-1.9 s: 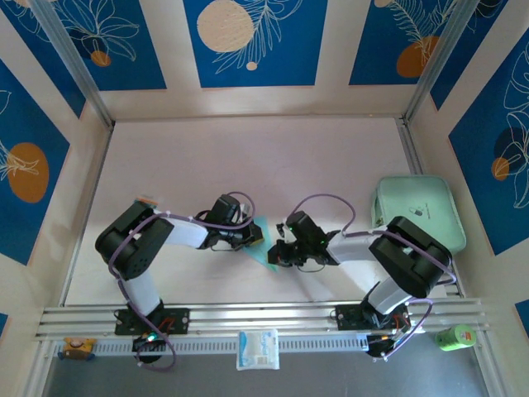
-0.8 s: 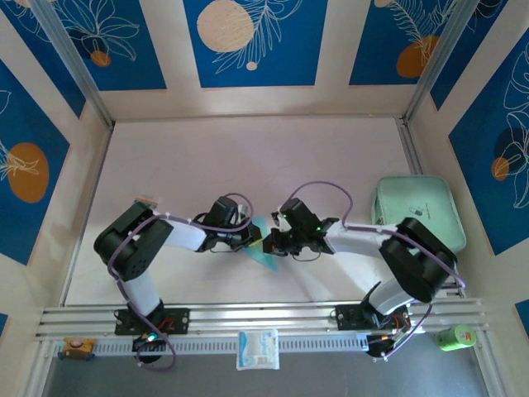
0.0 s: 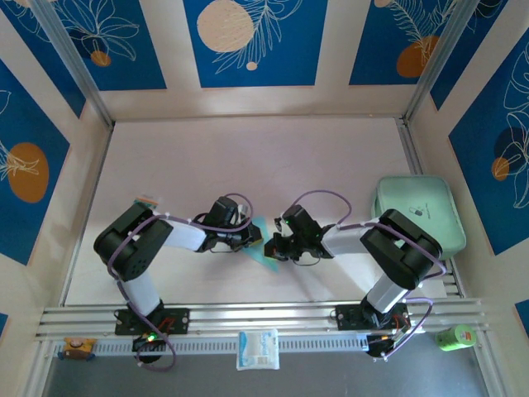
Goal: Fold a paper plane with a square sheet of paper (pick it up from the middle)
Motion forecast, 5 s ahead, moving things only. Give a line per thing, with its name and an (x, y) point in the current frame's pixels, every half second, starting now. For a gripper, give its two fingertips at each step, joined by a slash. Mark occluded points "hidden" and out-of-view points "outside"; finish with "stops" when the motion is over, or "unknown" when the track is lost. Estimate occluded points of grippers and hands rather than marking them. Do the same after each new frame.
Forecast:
robot's left gripper: (261, 238)/(262, 237) (262, 240)/(263, 240) (262, 244)/(262, 243) (257, 235)/(257, 235) (247, 225)/(247, 225) (239, 218)/(239, 218) (239, 209)/(240, 208) (252, 233)/(252, 233) stops
robot's right gripper: (265, 254)/(265, 254) (265, 255)/(265, 255) (265, 255)/(265, 256) (265, 255)/(265, 256) (265, 256)/(265, 256) (265, 256)/(265, 256) (265, 256)/(265, 256) (265, 256)/(265, 256) (260, 246)/(260, 246) (264, 253)/(264, 253) (279, 269)/(279, 269)

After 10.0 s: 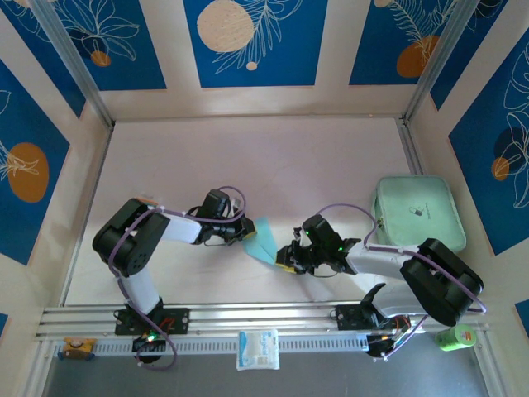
light blue folded paper: (259, 242) (259, 242) (260, 242) (266, 235) (279, 213) (283, 205) (281, 211) (260, 232) (254, 233) stops
robot's left gripper: (255, 231)/(255, 231) (255, 231)/(255, 231) (255, 231)/(255, 231) (244, 219)/(249, 216) (219, 218)/(225, 216) (209, 224)/(219, 222) (196, 227)/(208, 222) (185, 229)/(198, 222) (194, 230)/(205, 224) (203, 230)/(212, 225) (211, 230)/(218, 226)
robot's right gripper: (276, 262)/(281, 265) (276, 261)/(281, 264) (278, 259)/(280, 261) (282, 255)/(283, 255) (292, 232)/(292, 232) (296, 220)/(297, 220) (292, 224)/(292, 224) (264, 258)/(268, 255) (264, 243)/(268, 242) (257, 248)/(259, 248) (256, 250)/(257, 251)

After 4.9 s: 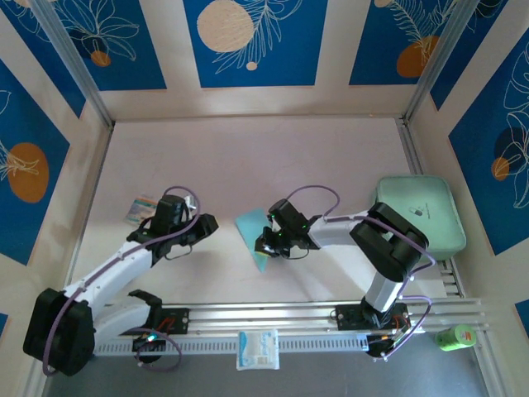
robot's left gripper: (210, 228)/(216, 224) (221, 231)/(224, 228) (244, 232)/(246, 231) (247, 233)/(248, 233) (249, 235)/(250, 234) (249, 235)/(250, 234) (249, 235)/(250, 234) (250, 235)/(251, 234) (250, 235)/(251, 234) (250, 235)/(252, 234) (246, 226)/(252, 223)
robot's right gripper: (257, 250)/(259, 251) (254, 248)/(257, 249) (267, 239)/(270, 241) (272, 238)/(276, 241) (274, 236)/(280, 240) (272, 234)/(278, 238) (273, 230)/(278, 234) (272, 232)/(277, 236) (270, 232)/(274, 235) (269, 231)/(272, 232) (276, 229)/(276, 229)

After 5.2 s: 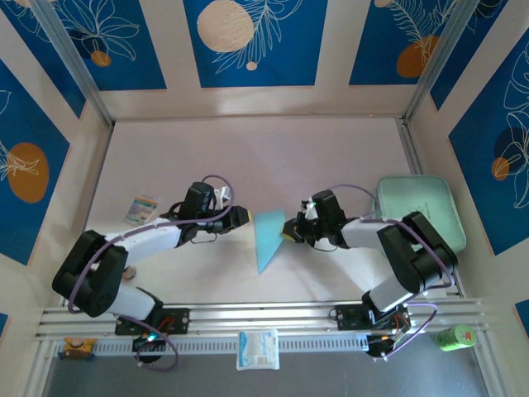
robot's left gripper: (244, 222)/(251, 219) (251, 232)/(254, 231) (260, 242)/(262, 241) (260, 242)/(262, 241) (261, 242)/(263, 241) (255, 234)/(261, 233) (260, 254)/(271, 259) (263, 253)/(273, 260) (263, 253)/(271, 258) stops

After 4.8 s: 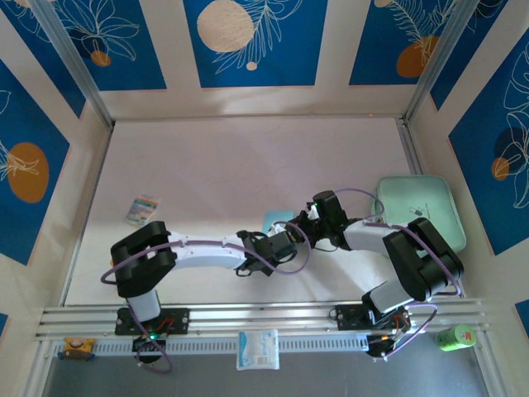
robot's right gripper: (284, 231)/(284, 231) (284, 231)/(284, 231) (284, 230)/(285, 231) (294, 222)/(300, 229) (304, 230)/(310, 237) (301, 231)/(306, 237) (289, 238)/(291, 240) (275, 233)/(276, 234) stops

